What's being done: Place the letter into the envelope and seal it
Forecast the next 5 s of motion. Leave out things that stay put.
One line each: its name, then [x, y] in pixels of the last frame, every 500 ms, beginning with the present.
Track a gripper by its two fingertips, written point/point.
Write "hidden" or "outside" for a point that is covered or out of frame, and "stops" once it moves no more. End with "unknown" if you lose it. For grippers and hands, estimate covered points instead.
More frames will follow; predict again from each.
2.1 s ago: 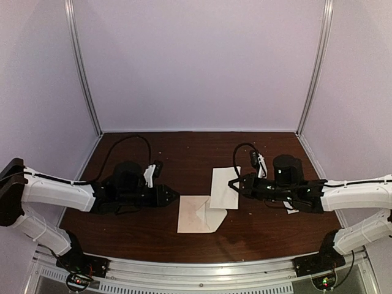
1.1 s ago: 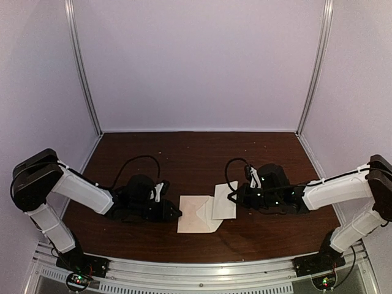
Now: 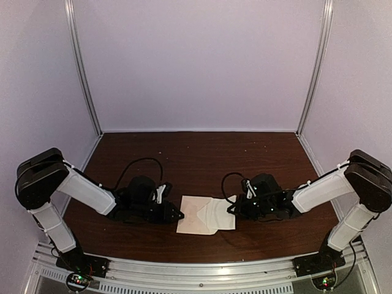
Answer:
white folded letter: [222, 214] [220, 215] [219, 215] [217, 215] [216, 215] [213, 214] [208, 214] stops
robot's right gripper: [228, 210]/[228, 210] [226, 211]/[226, 211] [224, 212]/[224, 212] [222, 212]/[222, 212] [221, 212]/[221, 212] [216, 210]/[216, 210] [211, 212]/[211, 212] [210, 210]/[212, 210] [218, 201]/[226, 202] [217, 208]/[221, 209] [218, 211]/[218, 211]

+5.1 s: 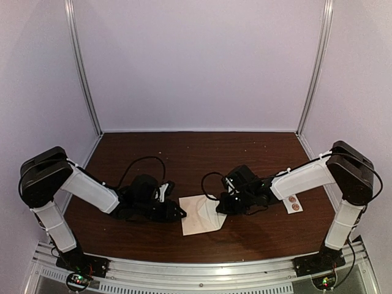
robot's right gripper: [217, 210]/[217, 210] [209, 211]/[209, 211] [207, 209]/[211, 209] [204, 208]/[211, 209] [203, 212]/[210, 213] [198, 212]/[205, 213] [201, 208]/[211, 209] [215, 199]/[228, 201] [220, 195]/[231, 198] [215, 200]/[224, 202] [215, 200]/[222, 202]

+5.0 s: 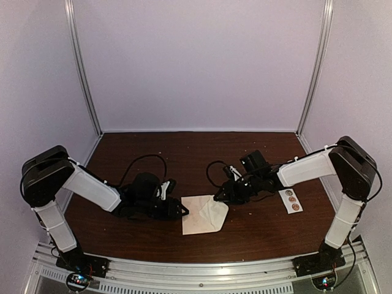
robot's left gripper: [182, 214]/[188, 212] [182, 213]/[188, 212] [182, 214]/[188, 212] [182, 214]/[188, 212] [181, 212]/[187, 211] [192, 205]/[195, 205] [198, 214]/[201, 214] stops
robot's right gripper: [215, 199]/[222, 201] [211, 199]/[217, 202] [202, 207]/[209, 210] [199, 209]/[202, 211] [202, 213]/[202, 213] [203, 213]/[203, 213] [202, 212]/[202, 212] [203, 212]/[203, 212] [206, 217]/[206, 217] [206, 227]/[206, 227] [206, 228]/[206, 228]

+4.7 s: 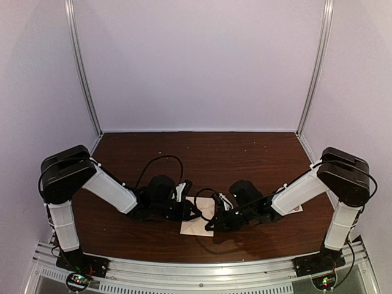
white sticker sheet: [291, 201] hidden hidden [291, 201] [291, 201] [291, 201] [291, 201] [291, 201] [292, 201] [291, 201] [280, 203]
round seal sticker: hidden hidden hidden [288, 193] [288, 193] [288, 193] [288, 193] [289, 193] [291, 193] [289, 193] [278, 194]
robot's left gripper: [199, 214]/[201, 214] [196, 210]/[201, 209] [160, 165]/[174, 164] [114, 122]/[132, 122] [112, 133]/[130, 135] stops
robot's right gripper: [206, 229]/[206, 229] [205, 222]/[210, 223] [235, 182]/[250, 187] [267, 183]/[284, 189] [280, 180]/[294, 180] [285, 186]/[292, 185] [286, 190]/[290, 189] [287, 190]/[290, 189] [289, 189]/[290, 189] [290, 189]/[290, 189] [280, 188]/[280, 188]

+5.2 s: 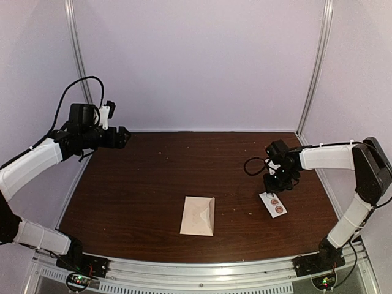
white sticker sheet: [273, 204] [255, 205] [245, 206] [241, 206] [240, 206] [240, 206] [240, 205] [241, 204] [240, 204] stops
round seal sticker: [270, 195] [252, 195] [243, 195] [239, 195] [239, 195] [238, 195] [239, 193] [242, 191] [244, 189] [248, 185] [248, 187]
robot's left gripper: [112, 134]/[131, 136] [141, 148]/[155, 149] [199, 183]/[211, 186] [219, 192]/[228, 193] [222, 198]/[229, 198] [227, 196]/[230, 196] [229, 197]/[229, 197] [229, 197]/[229, 197] [229, 194]/[231, 194] [207, 180]/[219, 182] [201, 211]/[215, 215]
robot's right gripper: [269, 190]/[269, 190] [250, 191]/[250, 191] [241, 190]/[241, 190] [237, 191]/[237, 191] [237, 191]/[237, 191] [236, 191]/[236, 191] [236, 191]/[236, 191] [240, 186]/[240, 186] [243, 185]/[243, 185] [247, 181]/[247, 181] [248, 183]/[248, 183]

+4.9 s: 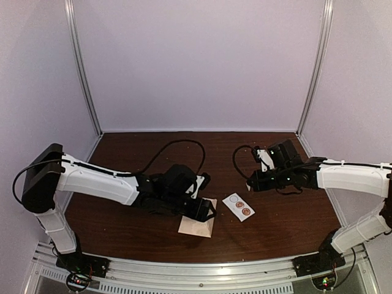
peach envelope: [198, 217] [198, 217] [199, 216] [201, 217] [206, 227] stops
round seal sticker: [248, 187] [249, 188] [249, 188] [249, 188] [248, 189] [249, 194] [249, 192] [249, 192] [238, 202] [226, 212] [215, 218]
robot's left gripper: [201, 209]/[215, 213] [204, 209]/[215, 212] [209, 209]/[211, 209] [209, 211]/[209, 211] [211, 224]/[211, 224] [204, 212]/[211, 218] [215, 223]/[218, 226] [211, 235]/[213, 237] [205, 236]/[207, 237] stops
robot's right gripper: [248, 183]/[248, 183] [248, 184]/[248, 184] [248, 184]/[248, 184] [248, 184]/[248, 184] [248, 185]/[248, 185] [248, 189]/[248, 189] [249, 188]/[249, 188] [249, 188]/[249, 188] [239, 197]/[239, 197] [223, 206]/[223, 206] [214, 213]/[214, 213]

